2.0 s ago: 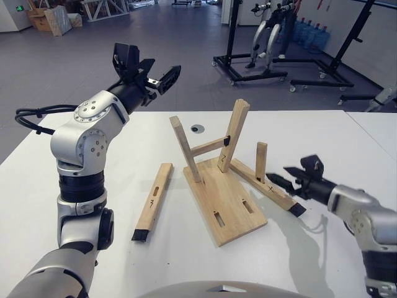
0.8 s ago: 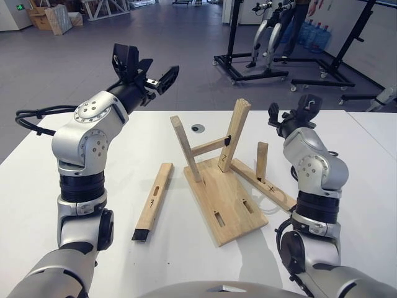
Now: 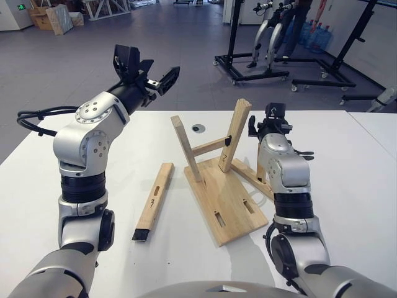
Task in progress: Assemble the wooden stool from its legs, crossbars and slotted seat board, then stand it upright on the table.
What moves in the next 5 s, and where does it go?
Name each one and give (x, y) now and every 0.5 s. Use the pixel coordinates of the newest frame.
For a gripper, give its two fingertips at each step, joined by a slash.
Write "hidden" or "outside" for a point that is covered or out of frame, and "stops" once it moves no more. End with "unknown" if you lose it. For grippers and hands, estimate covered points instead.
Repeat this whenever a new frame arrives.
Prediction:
wooden leg marked 4 with crossbar: (265, 182) (273, 187) (272, 187) (272, 188) (272, 188) (275, 189) (285, 195) stops
left gripper: (154, 60)/(179, 67) (154, 60)/(179, 67) (154, 60)/(180, 67) (154, 60)/(180, 67) (154, 60)/(180, 67) (154, 61)/(180, 67) (154, 61)/(180, 68) (154, 61)/(180, 68) (150, 59)/(175, 66) (143, 61)/(169, 66) (144, 62)/(170, 69)
right gripper: (252, 115)/(282, 115) (269, 116)/(299, 120) (268, 111)/(299, 113) (267, 105)/(300, 106) (259, 114)/(290, 115) (263, 119)/(293, 120) (281, 121)/(312, 125) (282, 106)/(315, 108) (320, 123)/(345, 110) (322, 201)/(330, 181) (293, 217)/(302, 198)

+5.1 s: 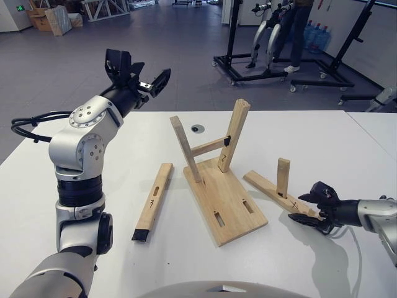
wooden leg marked 4 with crossbar: (287, 197) (287, 197) (250, 124) (212, 51) (183, 32) (171, 40) (168, 46) (167, 53) (165, 60) (165, 61) (187, 47)
left gripper: (145, 63)/(170, 69) (146, 63)/(171, 70) outside outside outside outside outside outside (129, 0)/(159, 1) (133, 0)/(162, 1) outside
right gripper: (288, 215)/(298, 197) (296, 220)/(305, 205) (256, 148)/(268, 134) (216, 77)/(232, 63) (194, 64)/(210, 48) (189, 78)/(203, 60) (187, 83)/(201, 66) (185, 89)/(198, 72) (183, 96)/(195, 79) (181, 96)/(195, 80) (200, 85)/(214, 69)

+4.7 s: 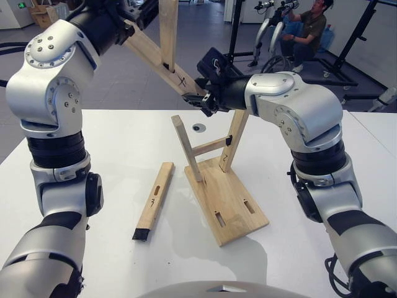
wooden leg marked 4 with crossbar: (166, 61) (201, 38) (207, 48) (213, 58) (212, 74) (200, 93) (198, 99) (196, 108) (197, 128) (204, 148) (204, 155)
left gripper: (135, 0)/(163, 0) outside outside outside (183, 69)/(180, 59) (195, 77)/(192, 68) (195, 77)/(194, 70) (193, 84)/(195, 80) (195, 105)/(199, 104) (202, 128)/(212, 134) (202, 135)/(212, 141)
right gripper: (182, 96)/(195, 80) (212, 77)/(227, 61) (210, 95)/(223, 81) (208, 114)/(218, 100) (204, 134)/(212, 119) (198, 153)/(205, 135) (197, 159)/(203, 141) (200, 159)/(204, 141) (222, 153)/(219, 133) (245, 172)/(246, 152) (241, 200)/(244, 174)

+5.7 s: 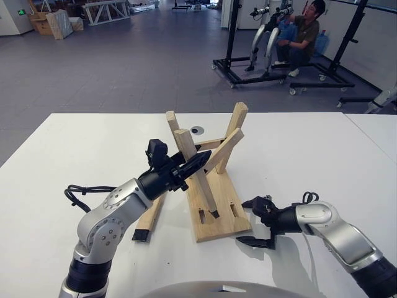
wooden stool seat with two legs attached: (212, 176) (212, 173) (212, 173) (208, 168) (204, 163) (203, 161) (203, 161) (201, 158) stops
wooden leg marked 4 with crossbar: (205, 165) (198, 149) (207, 169) (208, 172) (209, 175) (210, 176) (210, 176) (192, 171) (187, 169) stops
wooden leg marked 3: (153, 201) (153, 201) (153, 201) (153, 201) (153, 201) (153, 201) (153, 201) (153, 201) (154, 201) (152, 198) (122, 139)
left gripper: (201, 146)/(212, 151) (198, 129)/(205, 139) (206, 151)/(215, 162) (206, 158)/(215, 171) (206, 164)/(215, 180) (199, 177)/(210, 193) (189, 176)/(202, 199) (162, 183)/(180, 199) (145, 204)/(164, 215) (141, 208)/(155, 214) (111, 159)/(127, 161)
right gripper: (236, 238)/(241, 205) (249, 249)/(251, 218) (250, 235)/(254, 207) (248, 235)/(253, 208) (246, 236)/(251, 209) (245, 237)/(250, 210) (243, 237)/(249, 210) (244, 238)/(250, 211) (241, 239)/(249, 212) (240, 239)/(247, 211) (249, 215)/(259, 194)

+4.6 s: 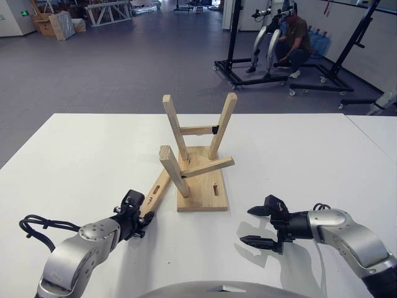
wooden leg marked 3: (152, 197) (115, 125) (145, 42) (189, 56) (202, 61) (203, 62) (206, 64) (224, 63) (284, 80) (289, 129) (265, 145)
left gripper: (140, 207)/(154, 212) (104, 146)/(120, 148) (134, 52)/(151, 60) (169, 81)/(182, 92) (176, 88)/(191, 101) (179, 91)/(193, 104) (178, 80)/(191, 94) (157, 49)/(169, 60) (101, 1)/(112, 1) (112, 13)/(122, 11) (125, 29)/(134, 28)
right gripper: (239, 238)/(247, 211) (252, 209)/(262, 189) (279, 48)/(258, 58) (259, 0)/(219, 21) (229, 0)/(193, 9) (216, 0)/(192, 8) (205, 4)/(193, 15) (219, 7)/(213, 20) (276, 47)/(273, 49) (269, 120)/(271, 113) (247, 136)/(251, 128)

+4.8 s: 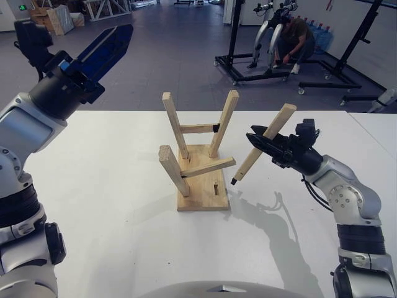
wooden stool seat with two legs attached: (201, 157) (201, 157) (201, 157) (201, 157) (201, 157) (201, 157) (199, 157) (197, 154) (192, 150) (189, 144) (190, 141)
wooden leg marked 4 with crossbar: (187, 169) (187, 169) (187, 169) (187, 169) (187, 169) (187, 169) (183, 169) (178, 165) (169, 158) (165, 150) (167, 145)
wooden leg marked 3: (265, 142) (265, 148) (263, 153) (259, 157) (254, 160) (251, 161) (246, 164) (238, 164) (225, 160) (214, 156) (211, 153)
left gripper: (123, 27)/(132, 25) (127, 33)/(136, 32) (131, 38)/(140, 37) (133, 38)/(142, 37) (135, 37)/(145, 36) (137, 37)/(147, 36) (142, 40)/(154, 39) (160, 59)/(183, 67) (166, 65)/(198, 78) (168, 69)/(203, 78) (168, 91)/(199, 101)
right gripper: (246, 133)/(251, 127) (249, 140)/(251, 131) (250, 146)/(250, 135) (245, 151)/(245, 139) (241, 155)/(240, 144) (237, 159)/(235, 147) (230, 166)/(228, 151) (219, 167)/(220, 152) (205, 163)/(208, 148) (194, 158)/(202, 143) (192, 155)/(203, 140)

